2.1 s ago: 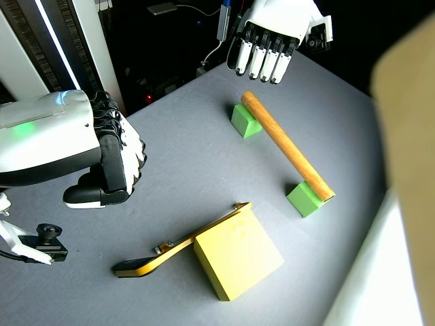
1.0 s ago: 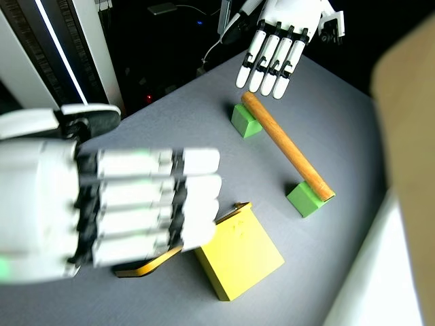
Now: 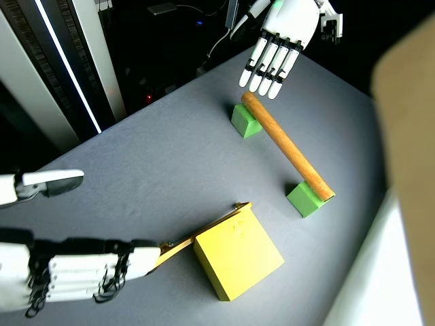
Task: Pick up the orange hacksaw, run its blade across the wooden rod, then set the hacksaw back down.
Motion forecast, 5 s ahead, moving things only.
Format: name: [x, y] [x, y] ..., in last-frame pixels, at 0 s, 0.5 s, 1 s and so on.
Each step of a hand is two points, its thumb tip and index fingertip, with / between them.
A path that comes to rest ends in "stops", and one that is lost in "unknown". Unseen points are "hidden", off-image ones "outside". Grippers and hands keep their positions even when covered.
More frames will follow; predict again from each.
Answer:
left robot hand: [83, 175]/[160, 249] [59, 210]/[133, 279] [50, 228]/[120, 290] [58, 240]/[123, 300] [71, 245]/[133, 307] [87, 245]/[146, 307] [102, 233]/[160, 290] [111, 231]/[167, 287] [121, 228]/[175, 283] [129, 224]/[182, 278] [133, 226]/[185, 278]
right robot hand: [232, 38]/[242, 86] [235, 42]/[246, 90] [233, 44]/[242, 92] [231, 46]/[240, 95] [232, 47]/[240, 95] [231, 48]/[239, 96] [231, 48]/[239, 97] [240, 52]/[251, 100] [244, 52]/[255, 99] [240, 49]/[250, 96] [238, 47]/[246, 95]

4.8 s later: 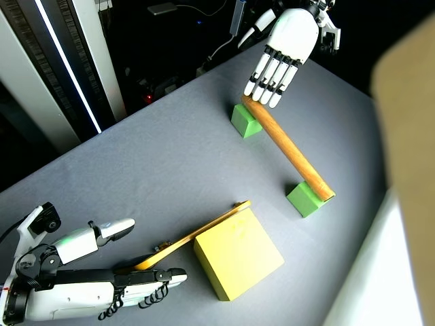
orange hacksaw: [180, 241] [181, 242] [181, 242] [181, 242] [181, 242] [180, 241] [178, 239] [176, 236] [175, 235] [181, 200] [196, 194]
left robot hand: [134, 222]/[186, 274] [131, 232]/[184, 285] [141, 230]/[193, 281] [148, 227]/[200, 278] [153, 226]/[204, 276] [155, 227]/[201, 270] [155, 232]/[188, 256] [154, 237]/[174, 243] [154, 240]/[166, 234] [159, 205]/[170, 201] [169, 204]/[184, 202]

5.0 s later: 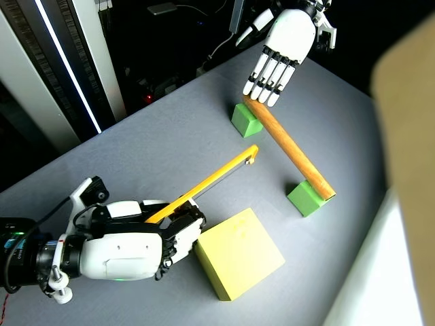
orange hacksaw: [196, 194] [200, 194] [206, 187] [213, 167] [222, 158] [225, 153] [231, 150] [233, 153] [236, 156] [241, 154] [244, 150]
left robot hand: [169, 204]/[184, 202] [173, 202]/[189, 202] [178, 195]/[194, 195] [184, 179]/[201, 177] [191, 169]/[208, 167] [195, 164]/[213, 160] [202, 160]/[219, 157] [204, 164]/[222, 162] [206, 166]/[225, 166] [212, 164]/[231, 165] [219, 161]/[238, 162]

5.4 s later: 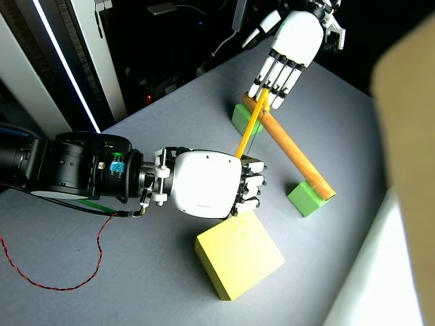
orange hacksaw: [247, 146] [246, 148] [251, 154] [249, 166] [250, 166] [259, 156] [264, 155] [274, 145] [281, 136] [278, 127] [243, 142]
left robot hand: [224, 159]/[243, 160] [222, 159]/[240, 161] [225, 165]/[244, 166] [229, 167]/[247, 168] [237, 157]/[254, 157] [249, 143]/[267, 140] [255, 141]/[273, 138] [267, 130]/[283, 126] [274, 124]/[289, 119] [273, 115]/[288, 111] [231, 135]/[247, 131]

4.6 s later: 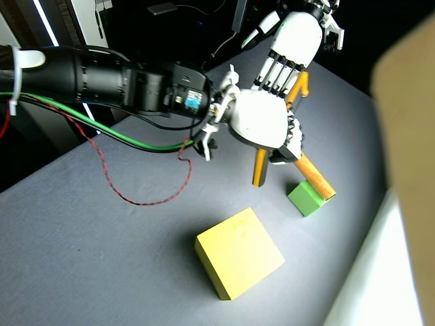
orange hacksaw: [277, 125] [234, 147] [237, 155] [240, 163] [243, 157] [246, 148] [236, 144] [208, 147] [179, 150] [170, 158] [174, 171]
left robot hand: [273, 113]/[287, 109] [221, 141]/[237, 137] [225, 138]/[243, 133] [229, 135]/[248, 128] [232, 128]/[252, 121] [236, 120]/[255, 112] [225, 118]/[244, 111] [192, 128]/[210, 123] [159, 137]/[177, 135] [146, 142]/[170, 142] [146, 144]/[183, 147]

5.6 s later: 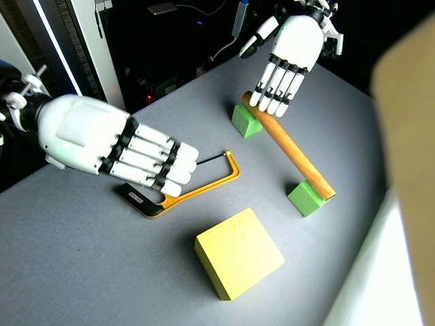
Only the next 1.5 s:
left robot hand: [146, 147]/[197, 153] [119, 144]/[160, 123] [92, 142]/[122, 93] [76, 141]/[100, 75]
right robot hand: [241, 56]/[253, 105] [237, 47]/[243, 89] [234, 38]/[234, 73] [232, 33]/[228, 63]

